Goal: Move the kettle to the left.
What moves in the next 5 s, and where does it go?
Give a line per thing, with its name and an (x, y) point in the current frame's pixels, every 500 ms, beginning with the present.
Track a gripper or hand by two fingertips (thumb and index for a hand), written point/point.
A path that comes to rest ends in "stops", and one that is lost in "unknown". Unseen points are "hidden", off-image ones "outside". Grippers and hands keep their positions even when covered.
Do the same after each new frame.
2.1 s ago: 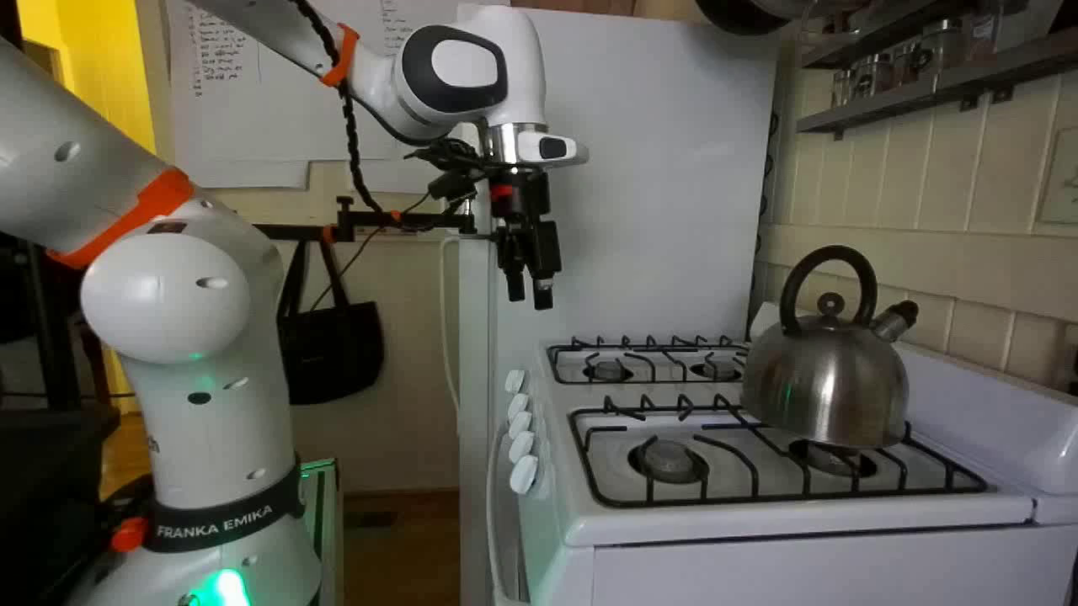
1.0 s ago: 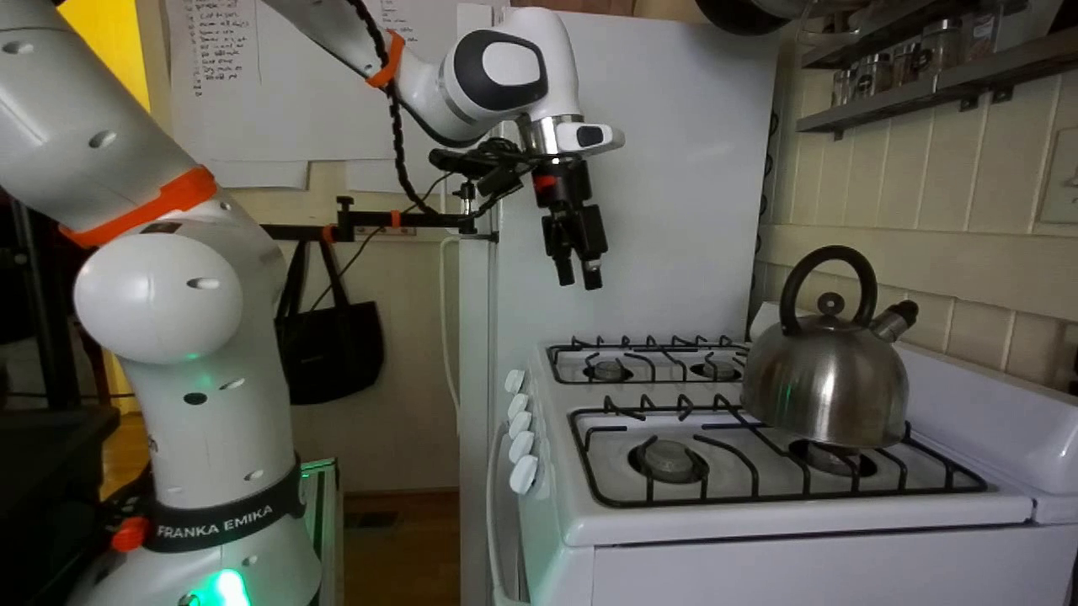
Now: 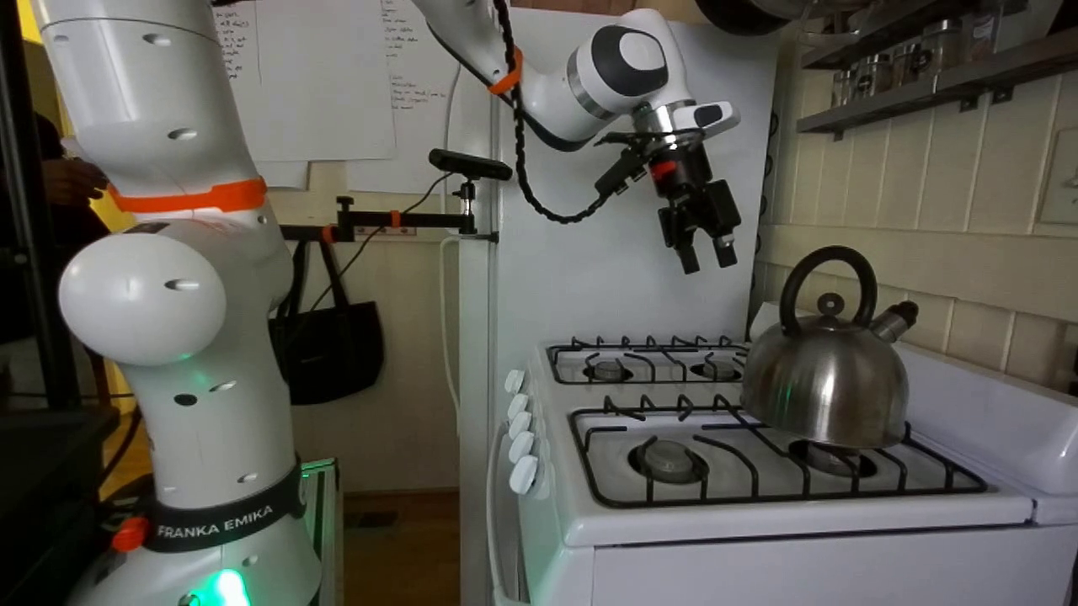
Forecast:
steel kettle with black handle: (827, 359) (827, 359) (827, 359) (827, 359) (826, 358) (822, 356) (820, 352) (798, 335) (778, 313) (737, 295) (715, 289)
human hand: (91, 160)/(108, 175) (101, 162)/(119, 176) (110, 166)/(130, 179) (116, 170)/(137, 183) (114, 166)/(138, 178) (109, 161)/(135, 173) (96, 141)/(125, 153) (94, 125)/(123, 137) (102, 120)/(129, 133) (113, 126)/(133, 139) (122, 139)/(140, 152)
gripper: (728, 265)/(694, 272) (774, 271)/(735, 278) (797, 268)/(756, 274) (815, 273)/(775, 277) (825, 281)/(801, 283) (822, 284)/(818, 284) (821, 280)/(817, 280) (820, 266)/(815, 266) (799, 246)/(794, 246) (761, 231)/(756, 232) (733, 225)/(729, 226)

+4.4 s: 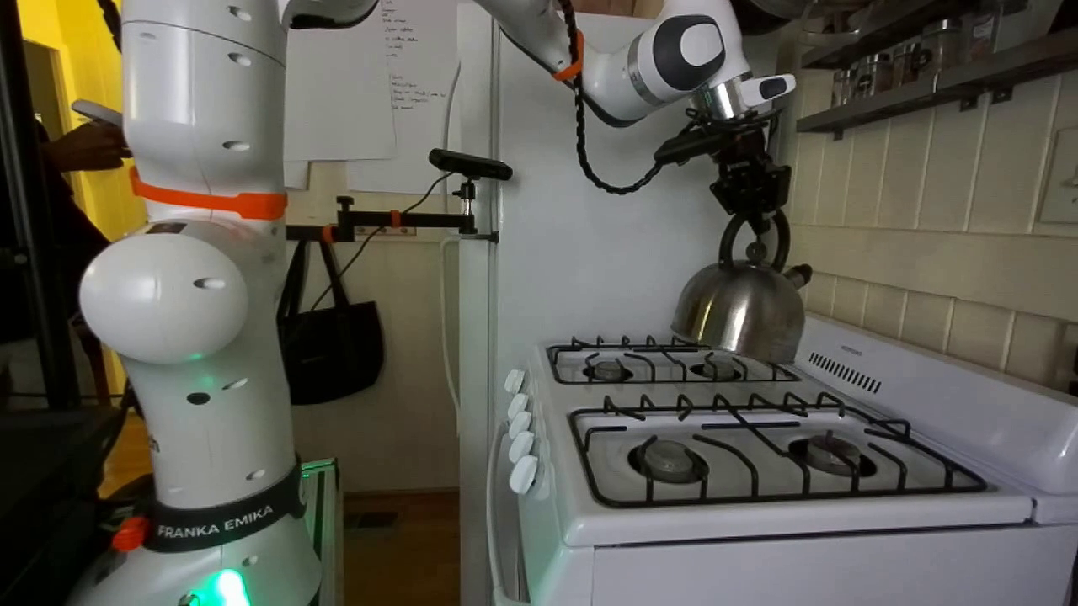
steel kettle with black handle: (741, 296) (720, 290) (698, 284) (682, 281) (678, 286) (682, 291) (690, 296) (700, 299) (704, 303) stops
human hand: (111, 123)/(131, 136) (120, 136)/(139, 149) (129, 149)/(147, 162) (135, 158)/(152, 170) outside outside outside outside outside outside (162, 170)/(179, 180)
gripper: (768, 233)/(763, 234) (737, 226)/(733, 226) (718, 225)/(714, 225) (698, 232)/(694, 232) (694, 239)/(690, 238) (698, 242)/(694, 242) (707, 247)/(703, 247) (718, 251)/(714, 251) (721, 250)/(717, 250) (729, 249)/(721, 250) (742, 237)/(711, 241)

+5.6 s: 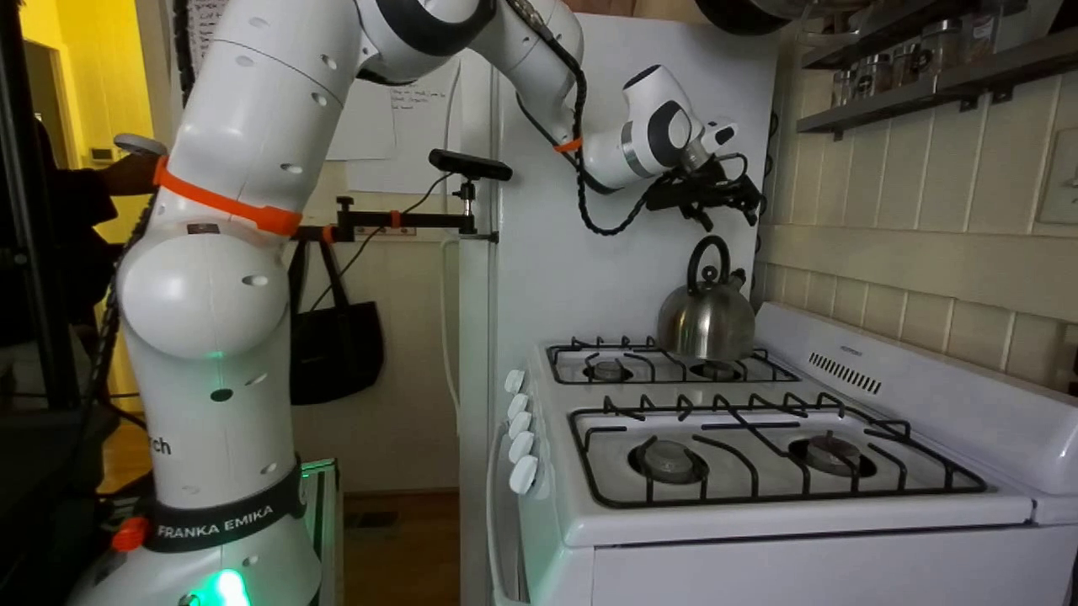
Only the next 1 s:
human hand: (147, 153)/(168, 163) (108, 133)/(137, 145) (64, 133)/(93, 146)

